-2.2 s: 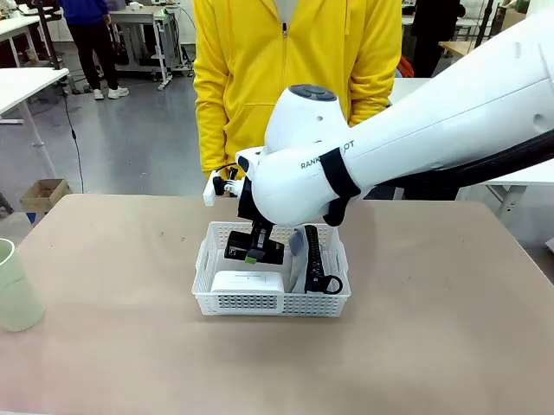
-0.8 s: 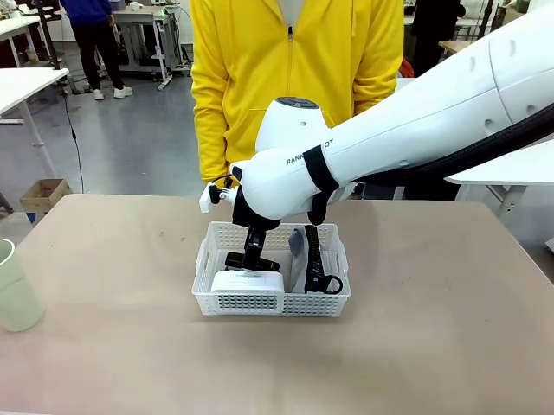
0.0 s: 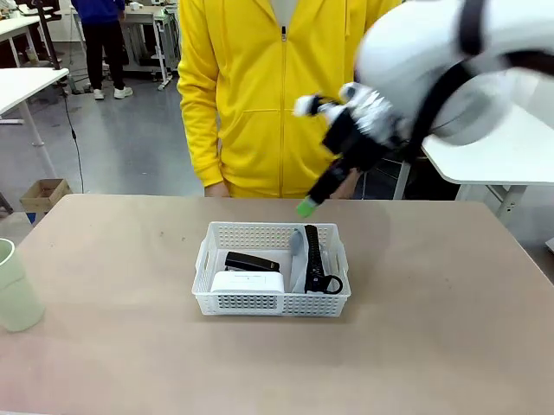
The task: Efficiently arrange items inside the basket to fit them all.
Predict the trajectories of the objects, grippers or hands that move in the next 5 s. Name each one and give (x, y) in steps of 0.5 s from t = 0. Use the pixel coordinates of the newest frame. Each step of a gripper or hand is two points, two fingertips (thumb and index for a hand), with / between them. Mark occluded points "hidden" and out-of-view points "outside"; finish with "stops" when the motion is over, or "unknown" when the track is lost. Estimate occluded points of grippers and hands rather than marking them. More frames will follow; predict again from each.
black stapler: (252, 264) (252, 264) (252, 265) (251, 274) stops
hand on the left: (229, 199)/(222, 210) (233, 177)/(240, 188) (240, 226)/(225, 254) (239, 243)/(220, 272) (235, 192)/(225, 201) outside outside outside outside outside outside
hand on the right: (330, 200)/(333, 212) (293, 168)/(280, 183) (280, 225)/(281, 255) (283, 242)/(283, 273) (296, 182)/(298, 192) (313, 201)/(317, 212) (318, 212)/(322, 224) (319, 213)/(323, 225) (325, 215)/(329, 227) (336, 217)/(340, 229) (342, 218)/(347, 230)
robot's right gripper: (315, 200)/(300, 214) (423, 206)/(421, 192) (533, 234)/outside (529, 257)/(546, 236) (535, 251)/outside stops

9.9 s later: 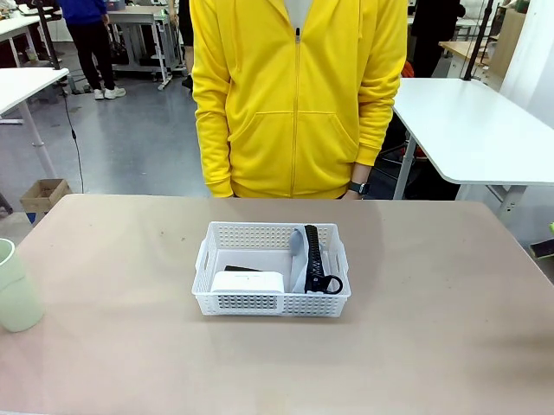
pale green cup: (10, 284) (10, 284) (16, 278) (18, 276) (18, 276) (21, 273) (26, 268) (28, 267) (31, 269) stops
robot's left gripper: outside outside outside/(5, 317) outside outside (2, 300)/(5, 273) (16, 301)/(21, 275) (25, 297)/(31, 270) (25, 281)/(33, 255) (26, 279)/(33, 252) (31, 274)/(36, 257)

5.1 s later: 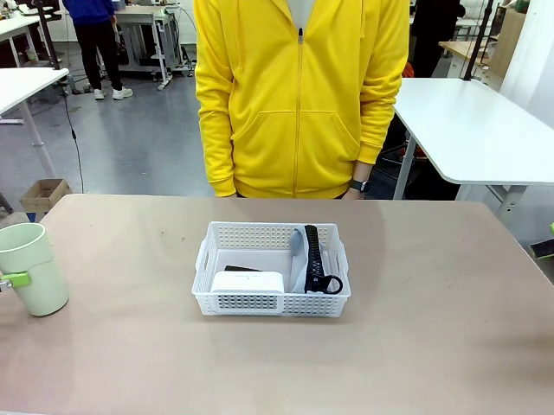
pale green cup: (32, 269) (18, 262) hidden hidden hidden (66, 180) (202, 195) (245, 203) (248, 209) (251, 228) (253, 238)
robot's left gripper: (38, 266)/(39, 263) (24, 266)/(27, 257) outside outside outside (99, 192)/(104, 162) (219, 218)/(218, 183) (255, 222)/(254, 192) (254, 224)/(252, 194) (258, 244)/(255, 215) (259, 256)/(258, 227)

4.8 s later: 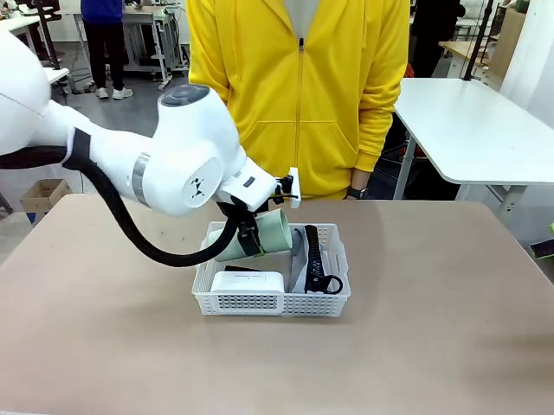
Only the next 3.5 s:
pale green cup: (251, 236) (256, 241) (254, 244) (252, 247) (251, 249) (250, 252) (250, 255) (249, 257)
robot's left gripper: (259, 252)/(257, 223) (264, 259)/(263, 231) (263, 259)/(262, 228) (267, 256)/(266, 224) (231, 216)/(230, 191) (94, 190)/(113, 187) (18, 194)/(50, 204) (18, 192)/(49, 201)

